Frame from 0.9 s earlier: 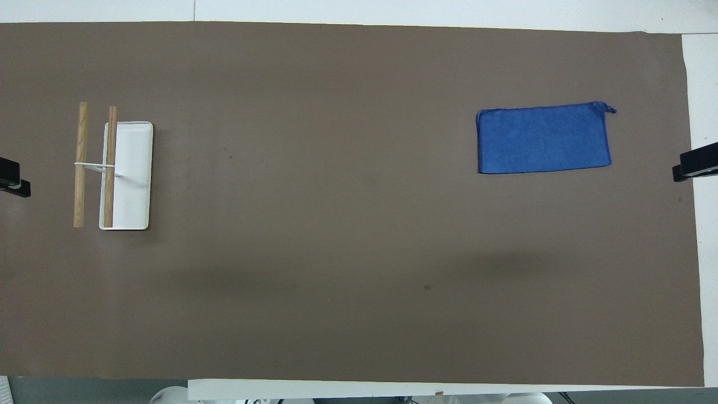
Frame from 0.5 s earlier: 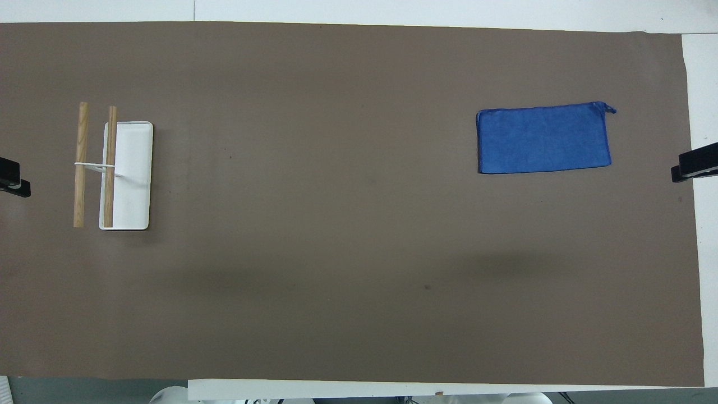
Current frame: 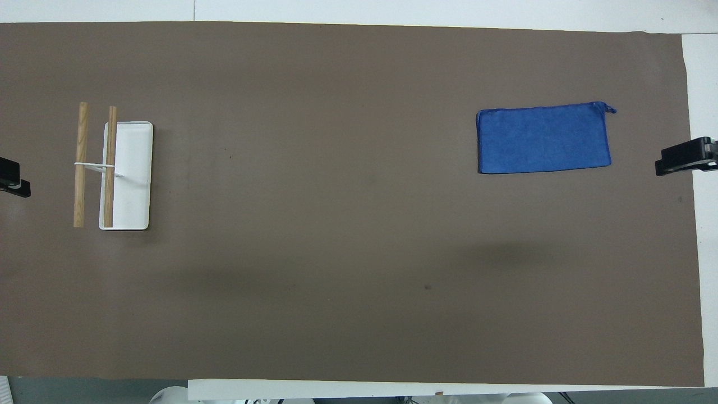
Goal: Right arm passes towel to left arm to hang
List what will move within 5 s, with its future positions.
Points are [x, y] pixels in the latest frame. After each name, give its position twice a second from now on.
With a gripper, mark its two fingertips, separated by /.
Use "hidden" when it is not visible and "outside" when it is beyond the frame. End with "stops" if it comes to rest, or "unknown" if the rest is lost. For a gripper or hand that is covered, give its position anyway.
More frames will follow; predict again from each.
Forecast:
blue towel: [544, 138] [544, 138] [544, 138] [544, 138] [542, 139] [526, 142] [452, 152] [349, 179] [299, 186] [292, 185] [292, 184]
robot's left gripper: [21, 190]/outside [21, 190]/outside [21, 190]/outside [21, 190]/outside [23, 189]/outside [20, 187]/outside [42, 180]/outside [187, 141]/[157, 187] [262, 146]/[246, 190] [265, 165]/[254, 193] [253, 176]/[253, 177]
robot's right gripper: outside/[657, 167] [618, 153]/[572, 154] [575, 151]/[535, 153] [567, 150]/[532, 155] [557, 150]/[538, 152] [541, 149]/[538, 150] [466, 142]/[463, 141] [352, 171]/[349, 168] [304, 175]/[302, 171] stops

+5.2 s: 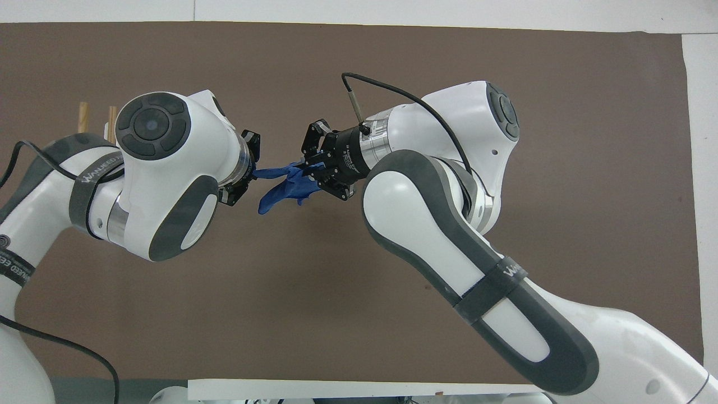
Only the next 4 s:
blue towel: [292, 184] [274, 190] [196, 185] [125, 155] [106, 145] [98, 145] [99, 148] [110, 147] [110, 147]
robot's left gripper: [250, 174]/[250, 175] [228, 182]/[228, 183] [123, 154]/[123, 155] [11, 108]/[11, 109] [12, 133]/[11, 134] [2, 149]/[1, 150] [30, 141]/[25, 148] [48, 121]/[16, 159] [26, 139]/outside
robot's right gripper: [301, 173]/[299, 169] [344, 170]/[325, 147] [499, 129]/[457, 114] [634, 138]/[580, 129] outside/[707, 167] outside/[685, 170] outside/[686, 176] outside/[681, 176] outside/[676, 177]

